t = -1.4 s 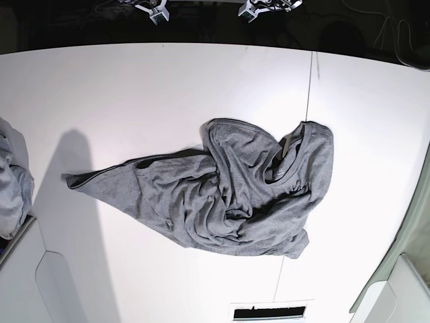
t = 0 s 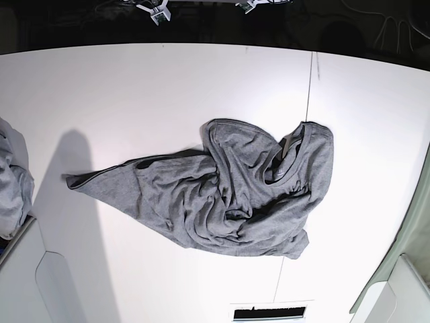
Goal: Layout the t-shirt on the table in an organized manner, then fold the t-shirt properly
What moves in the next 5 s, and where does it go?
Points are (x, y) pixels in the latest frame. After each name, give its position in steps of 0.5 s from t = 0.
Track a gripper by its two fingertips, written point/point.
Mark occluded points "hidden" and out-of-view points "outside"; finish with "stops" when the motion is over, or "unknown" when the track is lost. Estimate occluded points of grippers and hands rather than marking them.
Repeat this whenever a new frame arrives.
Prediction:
grey t-shirt: (230, 192) (230, 192) (230, 192) (230, 192) (229, 193) (229, 193) (228, 194) (228, 194) (234, 162) (281, 139) (290, 143)
robot's left gripper: outside (287, 6)/(281, 3) (338, 46)/(324, 37) (357, 116)/(336, 98) (329, 137)/(313, 117) (322, 141)/(307, 121) (308, 147)/(296, 127) (327, 162)/(326, 161) (381, 191)/(379, 191) (429, 238)/(428, 238) outside/(429, 318)
robot's right gripper: outside outside (177, 5)/(172, 9) (191, 95)/(174, 109) (216, 121)/(202, 139) (239, 124)/(226, 150) (245, 132)/(233, 157) (239, 145)/(238, 147) (286, 105)/(285, 107) (348, 74)/(347, 76) (304, 179)/(302, 182)

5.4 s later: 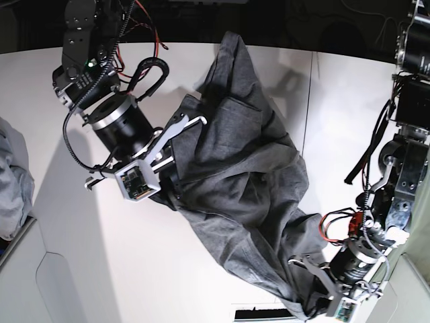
grey t-shirt: (241, 178) (160, 153) (132, 143) (135, 144) (136, 144) (136, 144) (135, 144) (129, 146) (119, 153) (112, 160) (110, 163)
robot's left gripper: (301, 316)/(299, 316) (183, 284)/(182, 283) (109, 223)/(91, 200) (185, 196)/(168, 176) (184, 159)/(168, 137) (195, 146)/(180, 124) (211, 141)/(196, 120) (213, 140)/(198, 118) (217, 136)/(202, 114) (238, 141)/(223, 120) (247, 137)/(234, 113)
robot's right gripper: (182, 213)/(179, 214) (56, 181)/(54, 181) (12, 152)/outside (68, 169)/(41, 160) (103, 200)/(76, 201) (79, 223)/(78, 223) (106, 215)/(84, 219) (112, 197)/(107, 199) (83, 235)/(81, 235) (47, 219)/(22, 211) (107, 159)/(80, 162)

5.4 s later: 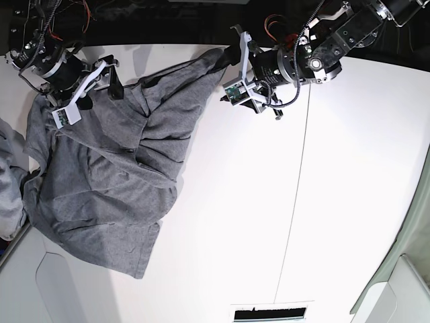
grey t-shirt: (110, 165) (110, 165) (113, 167) (136, 171) (153, 172) (151, 172) (147, 169) (143, 165) (142, 164) (147, 161) (154, 157)
robot's left gripper: (217, 93)/(204, 68) (207, 91)/(194, 66) (212, 79)/(211, 77) (293, 180)/(292, 178) (317, 220)/(314, 216) (320, 234)/(299, 214) (257, 201)/(236, 181) (255, 205)/(235, 189) (233, 184)/(232, 183) (247, 240)/(246, 239) (288, 198)/(287, 196)
robot's right gripper: (120, 104)/(93, 111) (117, 94)/(90, 101) (101, 97)/(98, 97) (88, 116)/(87, 117) (87, 127)/(86, 127) (89, 116)/(87, 116) (97, 81)/(96, 82) (99, 75)/(98, 75) (98, 82)/(97, 82) (98, 87)/(97, 87) (98, 91)/(97, 91)

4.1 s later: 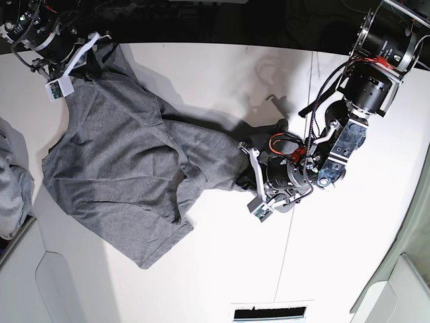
grey t-shirt: (141, 164) (148, 160) (155, 156) (163, 152) (163, 152) (163, 152) (164, 157) (175, 158) (191, 151) stops
robot's left gripper: (233, 184)/(232, 183) (254, 248)/(253, 247) (295, 169)/(293, 165) (308, 204)/(289, 190) (277, 196)/(259, 191) (255, 189)/(237, 182) (283, 217)/(281, 216) (360, 169)/(359, 169) (370, 136)/(356, 135) (343, 168)/(326, 162) (353, 153)/(337, 147)
robot's right gripper: (98, 82)/(97, 82) (98, 88)/(97, 88) (98, 91)/(97, 91) (98, 90)/(97, 90) (98, 90)/(97, 90) (98, 90)/(97, 90) (98, 90)/(97, 91) (99, 92)/(97, 92) (102, 100)/(92, 104) (88, 161)/(85, 161) (100, 144)/(100, 144)

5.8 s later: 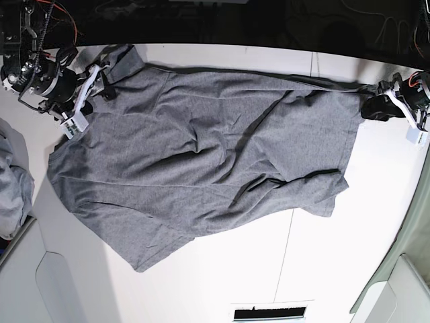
grey t-shirt: (191, 151) (195, 149) (195, 146) (195, 143) stops
robot's left gripper: (371, 121)/(359, 118) (364, 110)/(359, 108) (366, 110)/(365, 110) (366, 111)/(365, 110) (368, 114)/(361, 112) (367, 114)/(360, 112) (367, 114)/(360, 112) (373, 115)/(366, 114) (381, 128)/(374, 126) (357, 192)/(348, 190) (344, 202)/(328, 196)
robot's right gripper: (116, 105)/(96, 116) (133, 97)/(132, 99) (104, 107)/(102, 108) (112, 78)/(96, 88) (98, 66)/(82, 76) (89, 77)/(84, 80) (85, 86)/(84, 86) (108, 55)/(98, 61) (98, 118)/(78, 126) (89, 153)/(88, 153) (112, 150)/(107, 151)

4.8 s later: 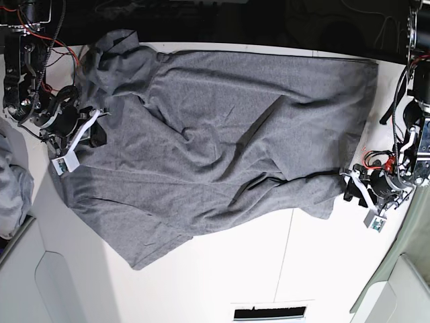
grey t-shirt: (196, 141) (196, 141) (196, 141) (197, 141) (199, 141) (201, 141) (203, 142) (207, 143) (210, 144) (209, 148) (208, 151)
robot's left gripper: (354, 205)/(338, 199) (334, 201)/(320, 194) (322, 189)/(321, 189) (317, 261)/(317, 261) (311, 264)/(295, 259) (323, 216)/(320, 215) (344, 186)/(342, 186) (344, 189)/(342, 188) (339, 187)/(338, 186) (333, 164)/(332, 163) (333, 157)/(332, 156)
robot's right gripper: (103, 149)/(102, 149) (117, 149)/(112, 150) (117, 149)/(112, 150) (116, 147)/(111, 148) (122, 154)/(112, 156) (96, 219)/(96, 219) (105, 184)/(105, 184) (101, 188)/(101, 188) (128, 176)/(127, 176) (136, 143)/(136, 143) (130, 134)/(130, 134)

